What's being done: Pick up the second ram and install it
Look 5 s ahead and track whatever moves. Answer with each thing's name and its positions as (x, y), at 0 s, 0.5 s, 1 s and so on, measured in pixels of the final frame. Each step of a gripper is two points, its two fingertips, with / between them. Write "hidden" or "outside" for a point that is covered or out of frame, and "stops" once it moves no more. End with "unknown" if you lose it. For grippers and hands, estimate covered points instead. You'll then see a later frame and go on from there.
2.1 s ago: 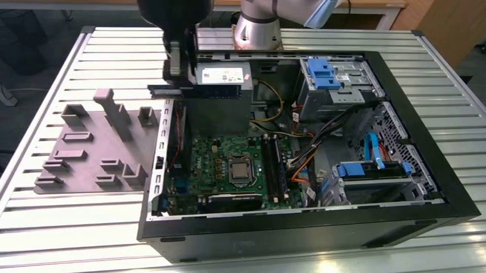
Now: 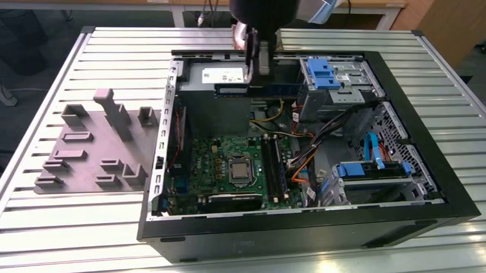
blue RAM stick: (257, 90) (273, 90) (286, 90) (297, 89) stops
gripper: (251, 94)/(251, 96) (266, 93)/(266, 95) (280, 93)/(280, 95) (288, 93)/(289, 95) stops

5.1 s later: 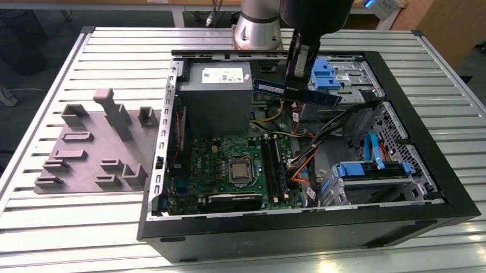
blue RAM stick: (296, 93) (296, 94) (296, 95) (296, 96) (296, 97) (295, 99) (295, 101) (295, 102) (294, 103) stops

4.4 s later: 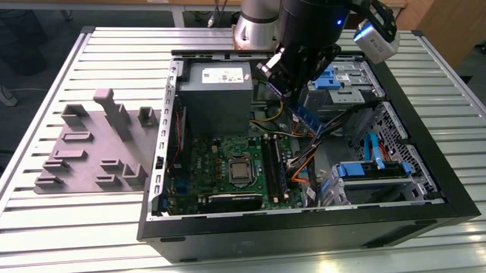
blue RAM stick: (294, 105) (294, 106) (293, 108) (293, 110) (292, 112) (292, 114) (291, 116) (290, 118) (289, 119) (288, 123) (288, 127)
gripper: (288, 103)/(286, 104) (288, 104)/(286, 105) (288, 105)/(286, 106) (288, 106)/(286, 106) (288, 107)/(285, 107) (287, 108)/(285, 108) (286, 111)/(284, 111) (286, 113)/(284, 113) (286, 115)/(283, 115) (285, 118)/(282, 118) (284, 121)/(282, 121)

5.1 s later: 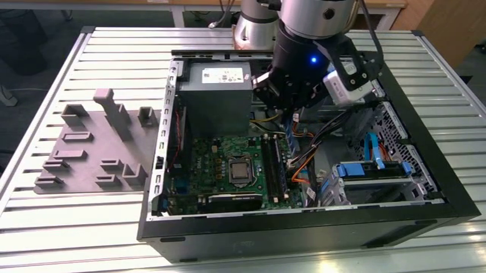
blue RAM stick: (288, 127) (287, 130) (286, 131) (286, 131) (286, 131) (286, 131) (286, 133) (285, 136) (282, 140) (279, 143) (279, 146)
gripper: (284, 121)/(281, 121) (283, 123)/(280, 124) (282, 124)/(280, 125) (282, 124)/(280, 125) (282, 124)/(280, 125) (282, 124)/(280, 125) (282, 125)/(280, 125) (281, 128)/(279, 128) (279, 130)/(277, 130) (277, 133)/(275, 133) (276, 135)/(274, 135)

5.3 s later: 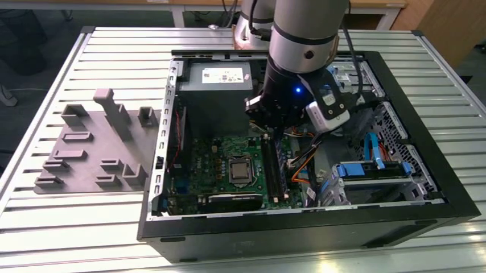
blue RAM stick: (278, 148) (278, 149) (277, 151) (277, 152) (276, 154) (276, 155) (276, 158) (276, 159) (276, 161) stops
gripper: (276, 137)/(273, 137) (275, 139)/(273, 139) (275, 140)/(273, 140) (274, 141)/(272, 141) (274, 142)/(272, 142) (274, 144)/(272, 144) (274, 146)/(272, 146) (274, 148)/(272, 148) (273, 150)/(271, 150) stops

